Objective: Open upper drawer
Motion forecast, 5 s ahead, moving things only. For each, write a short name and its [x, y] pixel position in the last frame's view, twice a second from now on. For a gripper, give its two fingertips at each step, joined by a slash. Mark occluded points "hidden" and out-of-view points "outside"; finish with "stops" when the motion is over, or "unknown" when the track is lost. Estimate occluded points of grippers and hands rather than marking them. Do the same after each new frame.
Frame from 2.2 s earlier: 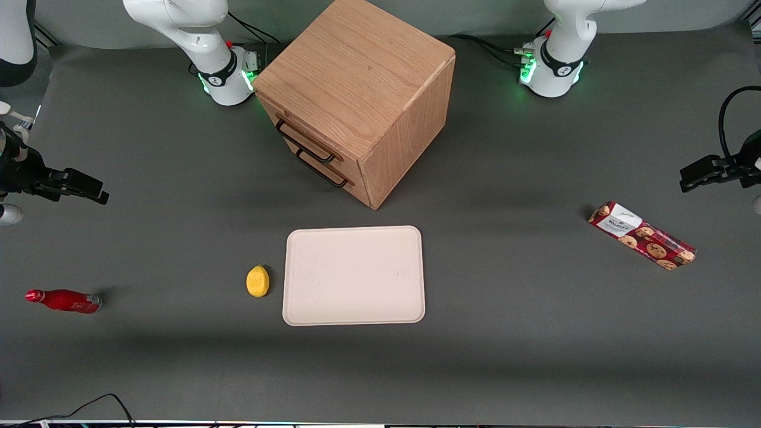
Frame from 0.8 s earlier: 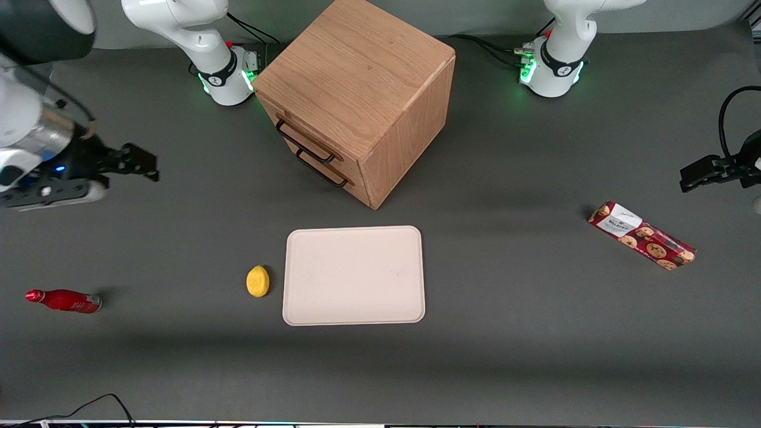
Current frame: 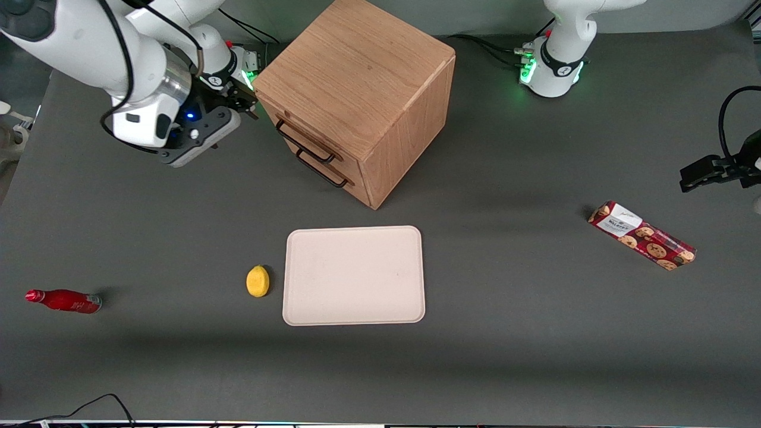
wooden upper drawer with black handle: [346, 102] [346, 102] [346, 102] [346, 102] [346, 102] [346, 102] [346, 102] [345, 103] [341, 108] [333, 117] [324, 127]
gripper: [217, 143]/[255, 116] [251, 141]/[285, 113] [250, 150]/[284, 124] [261, 149]/[292, 124] [266, 158]/[295, 132] [273, 165]/[299, 140] [276, 165]/[302, 141] [279, 168]/[304, 144] [276, 176]/[301, 152] [271, 186]/[294, 159] [263, 200]/[285, 173]

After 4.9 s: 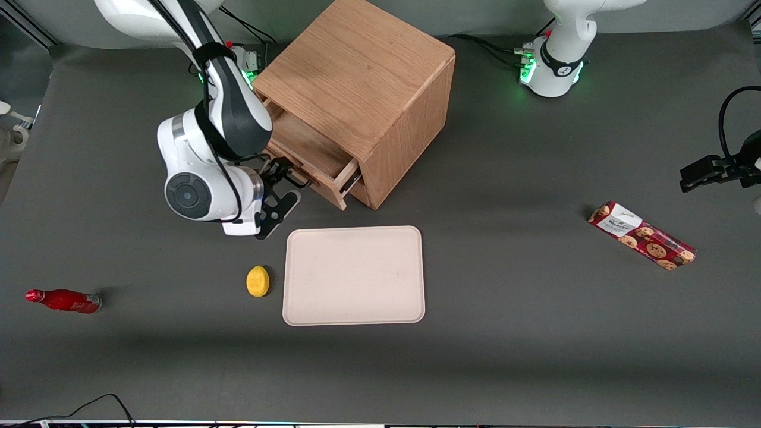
wooden upper drawer with black handle: [326, 125] [317, 135] [308, 145] [298, 155] [291, 163] [284, 171] stops
gripper: [265, 197]/[288, 171] [256, 205]/[279, 178] [247, 214]/[269, 187] [231, 228]/[254, 201] [224, 234]/[247, 207] [214, 242]/[237, 214] [212, 247]/[234, 219] [203, 240]/[231, 215] [168, 191]/[207, 179] [110, 173]/[153, 172] [71, 174]/[116, 176]

